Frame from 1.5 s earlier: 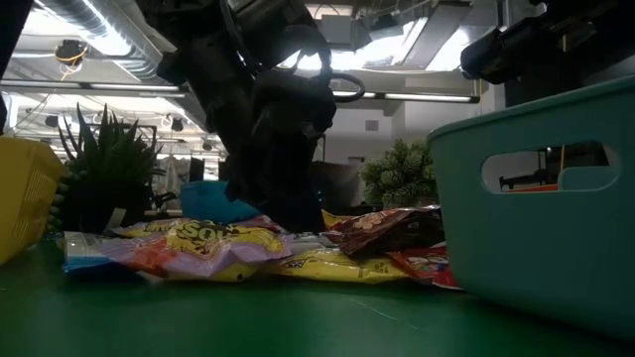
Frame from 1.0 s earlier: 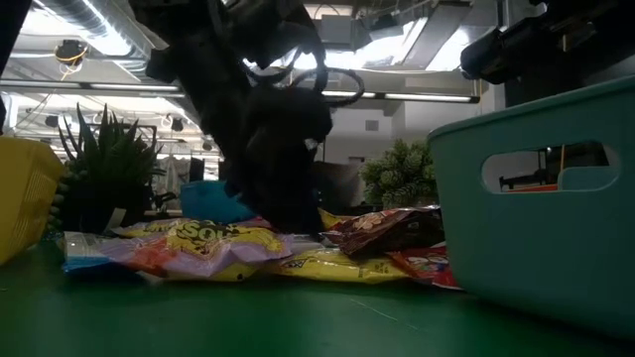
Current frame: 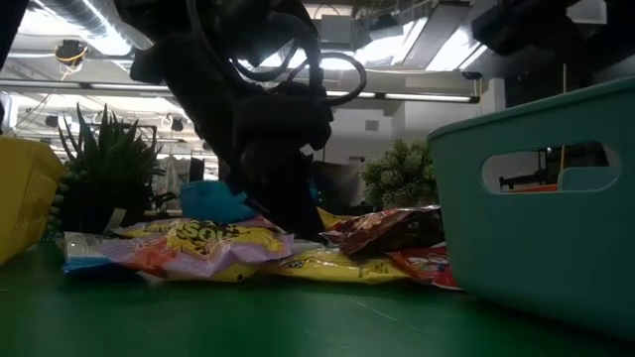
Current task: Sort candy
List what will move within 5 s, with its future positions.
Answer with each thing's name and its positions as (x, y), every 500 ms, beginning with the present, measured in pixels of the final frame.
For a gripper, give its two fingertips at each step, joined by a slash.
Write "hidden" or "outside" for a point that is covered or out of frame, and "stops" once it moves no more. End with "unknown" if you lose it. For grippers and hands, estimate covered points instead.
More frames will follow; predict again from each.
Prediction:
white candy packet: (311, 243) (311, 241) (312, 239) (313, 238) (313, 240) (315, 240) (317, 234) (404, 119) hidden hidden hidden
robot's left gripper: (308, 247)/(314, 248) (334, 178)/(341, 169) (333, 175)/(340, 163) (328, 222)/(337, 217) (334, 234)/(338, 235) (338, 242)/(341, 244) (343, 236)/(346, 235) (426, 137)/(433, 123) outside outside outside
robot's right gripper: outside/(593, 82) outside/(565, 53) outside/(563, 53) outside/(563, 52) outside/(561, 51) stops

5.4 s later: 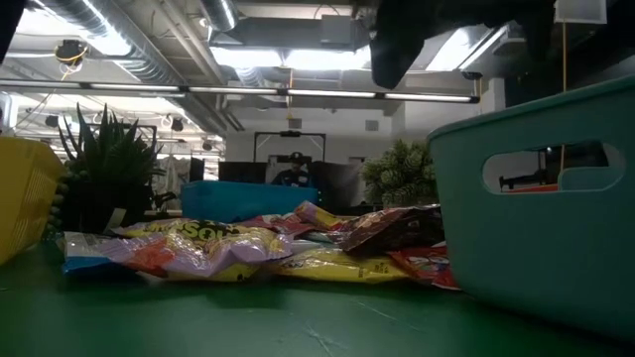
small brown candy bar: hidden hidden hidden hidden hidden hidden hidden hidden (419, 175) (357, 130) (297, 97)
robot's left gripper: outside (476, 62)/(489, 16) (350, 68)/(355, 51) (342, 64)/(349, 52) (342, 64)/(349, 52) (342, 64)/(349, 52) (342, 64)/(349, 51) (341, 64)/(348, 52) (305, 57)/(308, 46) (274, 57)/(274, 45) (274, 53)/(275, 40)
robot's right gripper: (618, 29)/(538, 56) (545, 80)/(498, 91) (487, 114)/(474, 126) (463, 173)/(472, 184) (469, 210)/(482, 220) (475, 214)/(488, 223) (469, 241)/(482, 245) (471, 239)/(477, 241) (443, 198)/(446, 204) (329, 105)/(331, 110) (281, 84)/(285, 89)

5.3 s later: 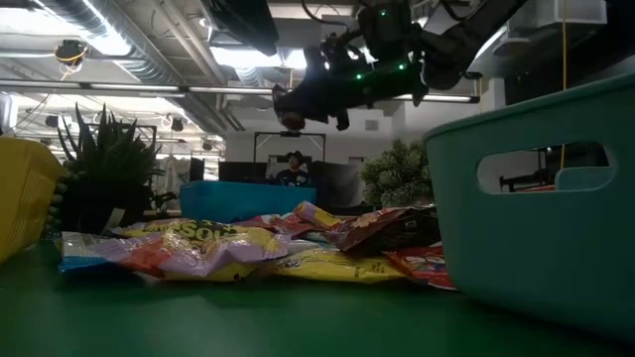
red Skittles packet: (275, 224) (275, 224) (275, 224) (275, 224) (275, 224) (275, 224) (275, 224) (275, 224) (277, 224) (281, 223) (287, 219)
robot's left gripper: (274, 53)/(275, 41) (275, 53)/(277, 40) (253, 96)/(256, 87) (245, 176)/(246, 178) (249, 210)/(247, 219) (246, 218)/(245, 232) (242, 218)/(242, 230) (243, 228)/(243, 232) (248, 230)/(248, 230) (264, 223)/(264, 223) (282, 211)/(282, 211)
robot's right gripper: (277, 97)/(281, 102) (273, 93)/(285, 107) (283, 57)/(291, 78) (339, 31)/(341, 52) (349, 51)/(350, 72) (349, 55)/(351, 75) (349, 55)/(351, 75) (349, 54)/(351, 75) (352, 51)/(351, 74) (371, 58)/(363, 82) (353, 117)/(346, 125)

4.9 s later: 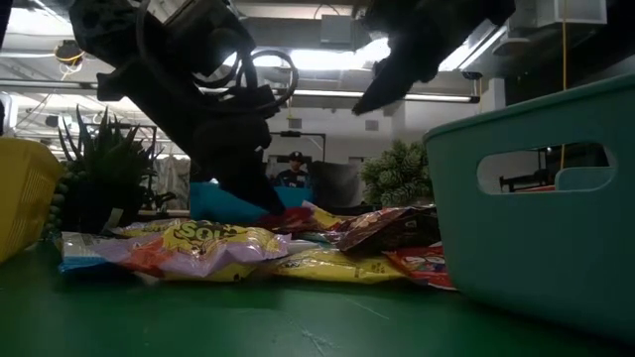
red Skittles packet: (287, 218) (289, 223) (289, 223) (290, 224) (292, 225) (296, 223) (303, 218) (310, 212) (314, 208) (319, 204) (322, 203)
robot's left gripper: (282, 211)/(282, 211) (282, 211)/(282, 211) (284, 207)/(289, 209) (280, 225)/(289, 230) (284, 230)/(292, 233) (287, 231)/(288, 231) (303, 222)/(303, 222) (325, 201)/(325, 201) (334, 191)/(334, 191) (339, 184)/(339, 184) (339, 183)/(339, 183)
robot's right gripper: (362, 98)/(353, 110) (324, 169)/(321, 170) (322, 169)/(319, 170) (320, 166)/(317, 168) (320, 166)/(317, 168) (320, 166)/(317, 168) (321, 167)/(317, 167) (330, 175)/(321, 171) (346, 188)/(332, 181) (344, 187)/(336, 183) (341, 185)/(340, 185)

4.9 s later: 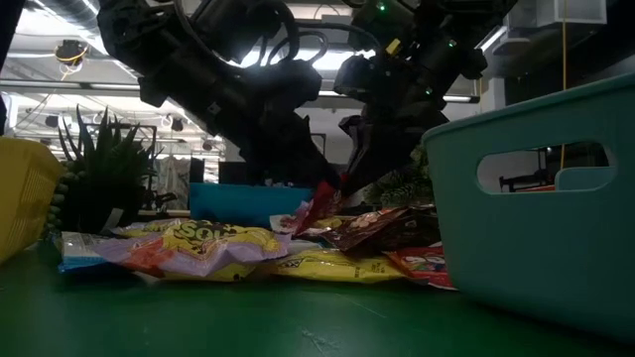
red Skittles packet: (319, 204) (331, 200) (390, 159) (509, 122) (583, 111) (601, 109) hidden hidden hidden hidden hidden
red Skittles packet: hidden hidden hidden hidden hidden hidden hidden hidden hidden (306, 227) (318, 221)
robot's left gripper: (339, 184)/(339, 184) (340, 182)/(342, 180) (337, 184)/(345, 176) (335, 187)/(343, 179) (334, 186)/(343, 179) (313, 208)/(324, 206) (303, 217)/(302, 228) (291, 223)/(288, 236) (290, 226)/(289, 232) (291, 232)/(291, 232) (307, 220)/(307, 220)
robot's right gripper: (341, 185)/(340, 185) (346, 183)/(346, 183) (400, 137)/(400, 137) (530, 77)/(529, 77) (609, 77)/(609, 78) outside/(609, 79) outside/(593, 84) outside/(592, 84) outside/(592, 84) outside/(588, 84) (544, 53)/(500, 72)

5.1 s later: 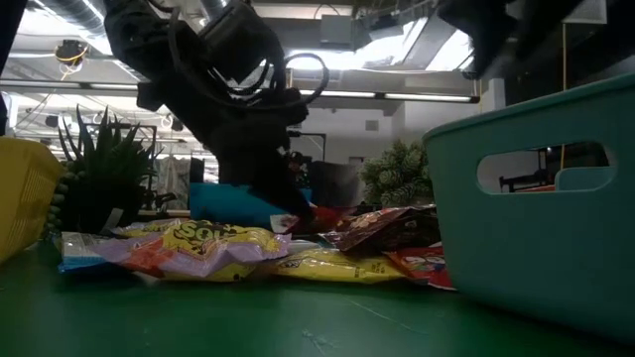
red Skittles packet: (320, 220) (346, 193) (357, 178) (363, 178) (364, 178) (373, 180) (452, 144) (536, 112) (593, 112) hidden hidden
robot's left gripper: (312, 215)/(312, 215) (347, 168)/(347, 168) (356, 147)/(356, 147) (356, 146)/(356, 146) (356, 146)/(356, 146) (354, 148)/(358, 143) (352, 152)/(357, 145) (352, 152)/(357, 145) (352, 152)/(357, 146) (326, 193)/(329, 174) (304, 198)/(305, 187)
robot's right gripper: (513, 53)/(475, 67) (436, 23)/(404, 33) (396, 124)/(372, 125) (386, 144)/(383, 144) (385, 144)/(384, 144) (387, 142)/(387, 142) (467, 118)/(467, 118) (567, 63)/(567, 63) outside/(625, 65) outside/(592, 76) outside/(579, 74)

